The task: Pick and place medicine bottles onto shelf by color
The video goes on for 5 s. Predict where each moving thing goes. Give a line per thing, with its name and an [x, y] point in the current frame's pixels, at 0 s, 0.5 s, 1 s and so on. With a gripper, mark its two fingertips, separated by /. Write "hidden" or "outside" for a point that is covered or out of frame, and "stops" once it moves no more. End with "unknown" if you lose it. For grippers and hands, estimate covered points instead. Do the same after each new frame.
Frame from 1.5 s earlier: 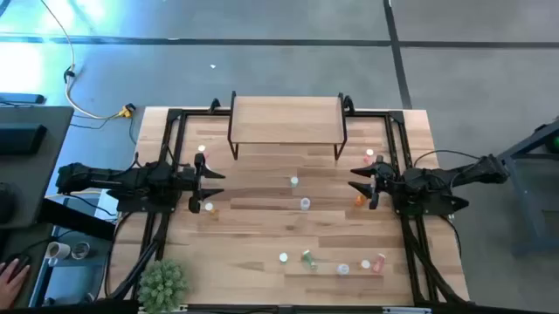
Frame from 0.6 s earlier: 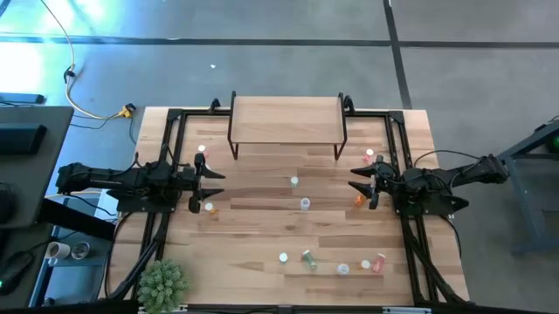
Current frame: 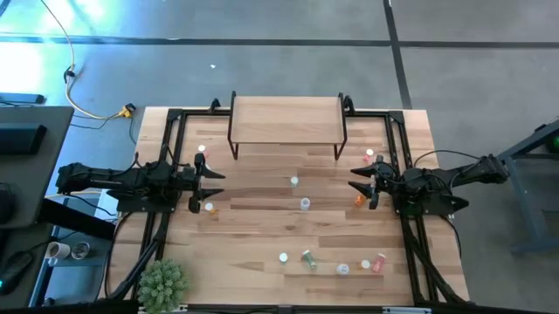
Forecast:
robot's right gripper: [348, 182]/[350, 171] [348, 182]/[350, 171] [348, 182]/[350, 171] [348, 182]/[350, 171] [348, 182]/[350, 171] [348, 181]/[350, 170] [350, 176]/[352, 166] [365, 169]/[363, 158] [345, 167]/[348, 154] [332, 186]/[334, 173] [320, 194]/[322, 182]

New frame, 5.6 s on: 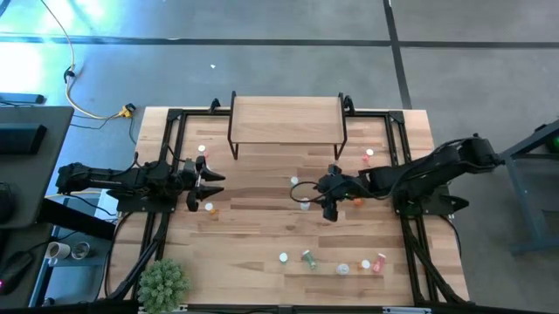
white medicine bottle: [305, 204] [305, 204] [305, 204] [305, 204] [305, 203] [306, 185] [322, 136] [331, 111] [331, 107] stops
robot's right gripper: [311, 201]/[313, 189] [306, 205]/[307, 194] [303, 208]/[305, 197] [302, 210]/[304, 199] [303, 207]/[304, 201] [303, 188]/[304, 181] [321, 131]/[324, 125] [328, 105]/[333, 100] stops

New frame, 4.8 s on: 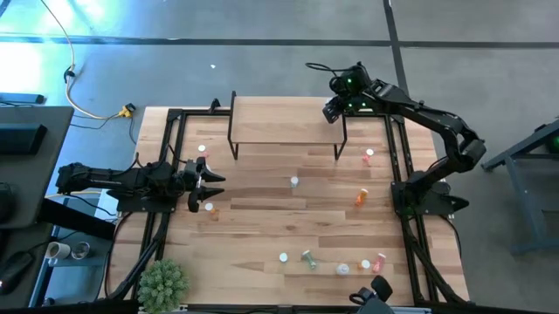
robot's left gripper: [226, 181]/[224, 191] [226, 181]/[224, 191] [226, 178]/[225, 190] [225, 177]/[223, 189] [224, 168]/[226, 180] [206, 156]/[214, 166] [202, 159]/[212, 166] [201, 163]/[211, 169] [200, 166]/[210, 172] [202, 167]/[208, 171] [204, 172]/[210, 177]
robot's right gripper: [326, 106]/[332, 101] [327, 101]/[335, 95] [331, 102]/[339, 95] [326, 112]/[333, 103] [324, 116]/[330, 107] [323, 120]/[328, 110] [323, 120]/[328, 110] [323, 120]/[328, 110] [323, 120]/[328, 110] [323, 120]/[328, 110] [319, 128]/[324, 117]

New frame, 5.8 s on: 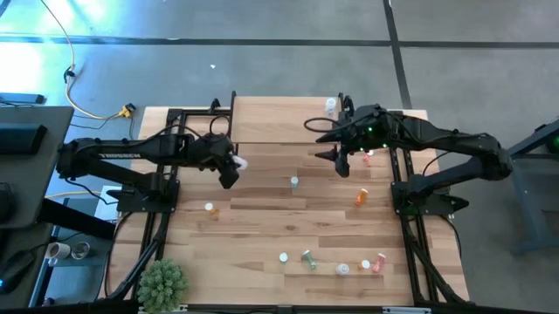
white medicine bottle: [238, 162] [255, 168] [268, 173] [278, 178] [279, 178] [281, 177] [281, 177] [281, 176] [283, 169] [282, 160] [280, 154]
robot's left gripper: [236, 159]/[240, 165] [257, 162]/[258, 169] [265, 171]/[266, 180] [275, 175]/[277, 183] [280, 173]/[281, 182] [281, 172]/[282, 180] [281, 170]/[282, 180] [282, 169]/[283, 180] [277, 162]/[279, 177] [273, 150]/[276, 167] [276, 146]/[277, 163]
robot's right gripper: [314, 156]/[316, 143] [303, 176]/[302, 163] [288, 181]/[287, 168] [284, 184]/[283, 171] [284, 184]/[284, 172] [285, 183]/[285, 174] [285, 182]/[285, 175] [284, 181]/[284, 175] [286, 178]/[286, 172] [283, 164]/[283, 156] [281, 161]/[281, 153]

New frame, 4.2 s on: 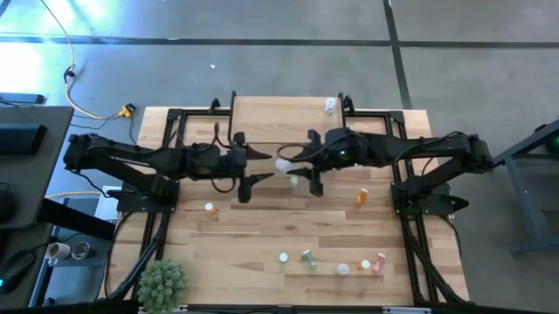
white medicine bottle: [284, 165] [281, 157] [278, 154] [276, 154] [277, 155] [276, 159] [275, 159] [274, 157] [274, 155] [274, 156] [283, 164]
robot's left gripper: [272, 158]/[274, 173] [274, 146]/[276, 163] [279, 148]/[280, 165] [280, 149]/[281, 161] [280, 153]/[281, 164] [280, 152]/[281, 165] [281, 153]/[281, 168] [280, 152]/[281, 162] [280, 152]/[281, 162] [278, 150]/[280, 159] [284, 163]/[286, 172]
robot's right gripper: [287, 171]/[287, 164] [282, 162]/[282, 154] [278, 162]/[278, 154] [277, 162]/[277, 154] [278, 165]/[278, 157] [279, 169]/[278, 161] [276, 168]/[276, 160] [276, 167]/[276, 160] [277, 166]/[277, 155] [286, 165]/[288, 151] [293, 168]/[293, 154]

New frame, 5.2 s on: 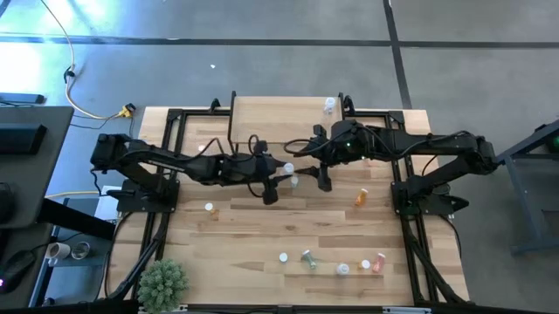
white medicine bottle: [288, 169] [292, 172] [293, 174] [294, 174] [294, 174] [296, 169] [307, 155] [324, 135] [337, 119] [332, 122] [329, 122]
robot's left gripper: [290, 166]/[292, 174] [297, 171]/[298, 180] [296, 171]/[298, 180] [296, 170]/[298, 179] [297, 169]/[299, 179] [296, 166]/[299, 179] [288, 155]/[292, 170] [282, 156]/[285, 171] stops
robot's right gripper: [294, 171]/[294, 157] [294, 175]/[293, 162] [291, 181]/[291, 168] [292, 180]/[292, 170] [292, 178]/[292, 170] [292, 176]/[292, 169] [307, 152]/[309, 144] [335, 111]/[339, 104] [334, 121]/[339, 115] [327, 121]/[332, 116] [326, 122]/[330, 117]

